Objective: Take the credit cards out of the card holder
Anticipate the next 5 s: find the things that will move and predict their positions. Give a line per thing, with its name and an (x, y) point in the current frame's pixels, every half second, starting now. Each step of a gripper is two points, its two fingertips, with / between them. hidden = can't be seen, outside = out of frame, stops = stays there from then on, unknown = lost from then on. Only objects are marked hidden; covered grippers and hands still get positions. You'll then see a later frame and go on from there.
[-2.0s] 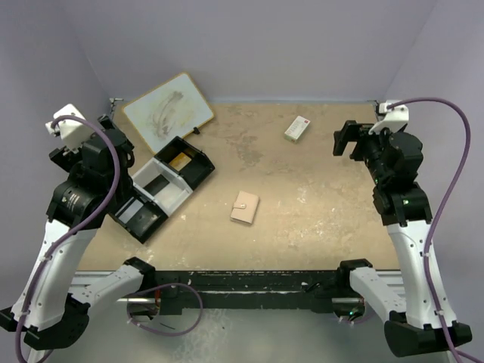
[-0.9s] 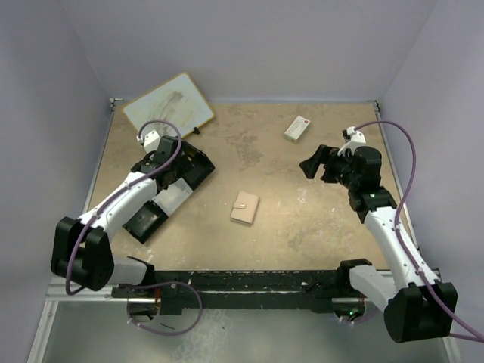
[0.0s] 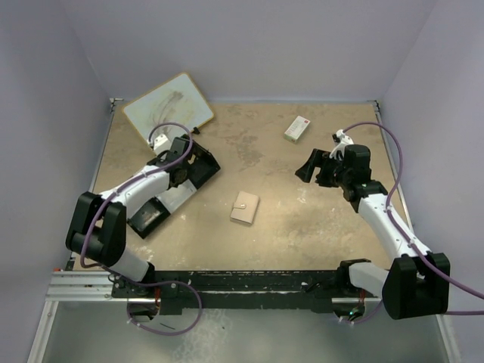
black and white three-compartment tray: (169, 188) (184, 183) (219, 173) (238, 171) (242, 173) stops
beige card holder: (245, 207) (245, 207) (245, 207) (246, 209) (246, 213) (246, 213) (245, 213) (243, 221) (236, 245) stops
robot's left gripper: (181, 175)/(187, 171) (202, 179)/(207, 176) (237, 174)/(242, 172) (256, 175)/(261, 174) (256, 180)/(271, 175) (217, 178)/(240, 171) (192, 202)/(213, 195) (190, 205)/(212, 198) (205, 214)/(225, 210) (205, 228)/(223, 224) (205, 229)/(223, 225)
robot's right gripper: (297, 172)/(315, 175) (295, 178)/(312, 181) (297, 194)/(315, 200) (303, 193)/(322, 202) (301, 193)/(320, 202) (278, 207)/(290, 210) (253, 208)/(264, 213) (251, 210)/(253, 210) (245, 239)/(252, 241) (264, 208)/(276, 210) (260, 178)/(277, 177)

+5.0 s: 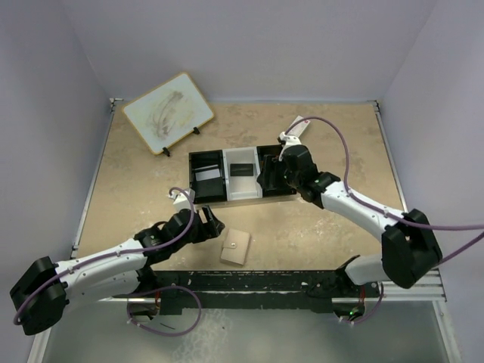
robot's left gripper: (205, 229)/(223, 225) (205, 229)/(223, 225) (204, 230)/(222, 226) (211, 232)/(225, 229) (230, 233)/(244, 238) (227, 240)/(238, 246) (234, 241)/(237, 242) (232, 240)/(233, 241) (215, 238)/(228, 241) (210, 237)/(225, 239) (216, 238)/(234, 241)
robot's right gripper: (258, 179)/(276, 177) (249, 182)/(266, 180) (246, 184)/(262, 182) (253, 196)/(266, 194) (252, 234)/(261, 236) (256, 234)/(263, 238) (254, 236)/(262, 239) (242, 237)/(251, 240) (237, 234)/(247, 237) stops

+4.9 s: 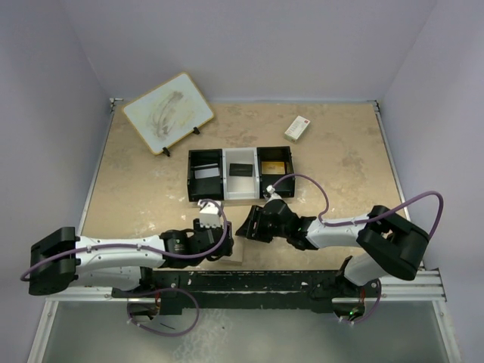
beige card holder: (231, 248) (231, 248) (231, 248) (231, 248) (231, 248) (232, 248) (232, 245) (234, 239) (238, 235) (231, 240) (231, 240)
robot's left gripper: (215, 238)/(232, 241) (214, 240)/(230, 243) (207, 238)/(220, 240) (216, 238)/(234, 240) (214, 238)/(224, 239) (208, 243)/(216, 244) (216, 243)/(217, 243) (231, 226)/(232, 226) (216, 230)/(217, 230) (202, 241)/(204, 241) (203, 241)/(204, 241)
robot's right gripper: (237, 233)/(247, 235) (237, 232)/(247, 235) (237, 232)/(247, 235) (237, 232)/(247, 235) (237, 232)/(247, 235) (237, 232)/(247, 235) (233, 230)/(244, 232) (251, 216)/(268, 219) (252, 222)/(262, 224) (238, 225)/(247, 226) (236, 229)/(245, 230)

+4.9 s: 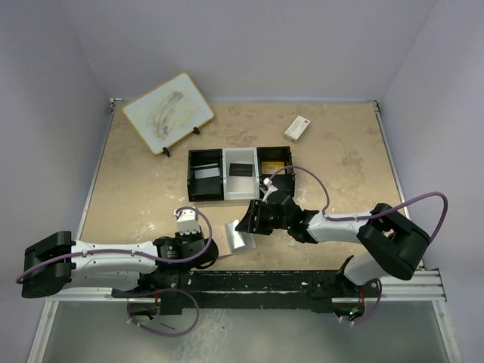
robot's left gripper: (203, 241)/(204, 241) (203, 241)/(205, 241) (204, 241)/(205, 241) (205, 241)/(206, 241) (202, 242)/(206, 241) (202, 237)/(219, 234) (211, 239)/(214, 239) (213, 239)/(214, 239) (213, 240)/(215, 239) (214, 239)/(215, 239) (209, 240)/(212, 239)
robot's right gripper: (236, 229)/(244, 230) (237, 228)/(247, 229) (234, 231)/(243, 232) (224, 235)/(232, 235) (214, 237)/(222, 237) (220, 233)/(224, 233) (233, 222)/(238, 223) (240, 228)/(248, 229) (237, 228)/(241, 228) (225, 230)/(231, 229) (220, 234)/(227, 234)

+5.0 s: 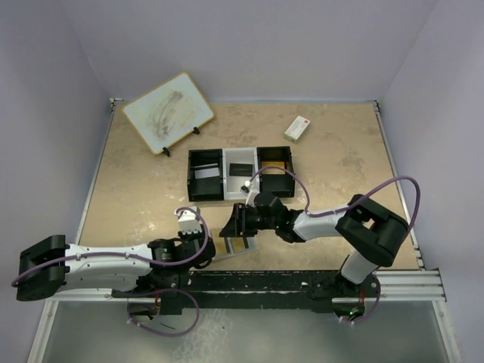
robot's left gripper: (208, 240)/(212, 240) (207, 232)/(220, 231) (213, 238)/(217, 238) (216, 237)/(220, 237) stops
robot's right gripper: (220, 234)/(227, 234) (225, 234)/(231, 234) (229, 233)/(234, 234) (230, 233)/(235, 233) (229, 232)/(232, 233) (228, 236)/(230, 236) (233, 237)/(233, 237) (234, 237)/(235, 238) (237, 239)/(237, 239) (243, 241)/(243, 241) (244, 242)/(244, 242)

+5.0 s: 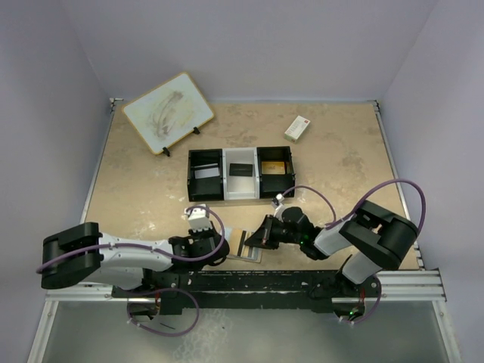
gold credit card with black stripe: (237, 243) (237, 243) (237, 244) (237, 243) (237, 243) (248, 232) (276, 190) (283, 167) (274, 166) hidden hidden
robot's left gripper: (218, 237)/(220, 236) (224, 232)/(234, 233) (227, 242)/(229, 242) (227, 241)/(228, 241) (226, 241)/(227, 241) (219, 240)/(223, 240) (231, 232)/(243, 233) (221, 228)/(235, 228) (191, 212)/(210, 209) (178, 207)/(197, 199) (176, 210)/(195, 203)
robot's right gripper: (244, 242)/(244, 242) (244, 243)/(244, 243) (244, 241)/(244, 241) (237, 239)/(238, 239) (236, 243)/(236, 243) (251, 231)/(251, 231) (271, 195)/(271, 195) (285, 168)/(285, 168) (281, 160)/(281, 160) (276, 165)/(276, 165) (276, 166)/(276, 166)

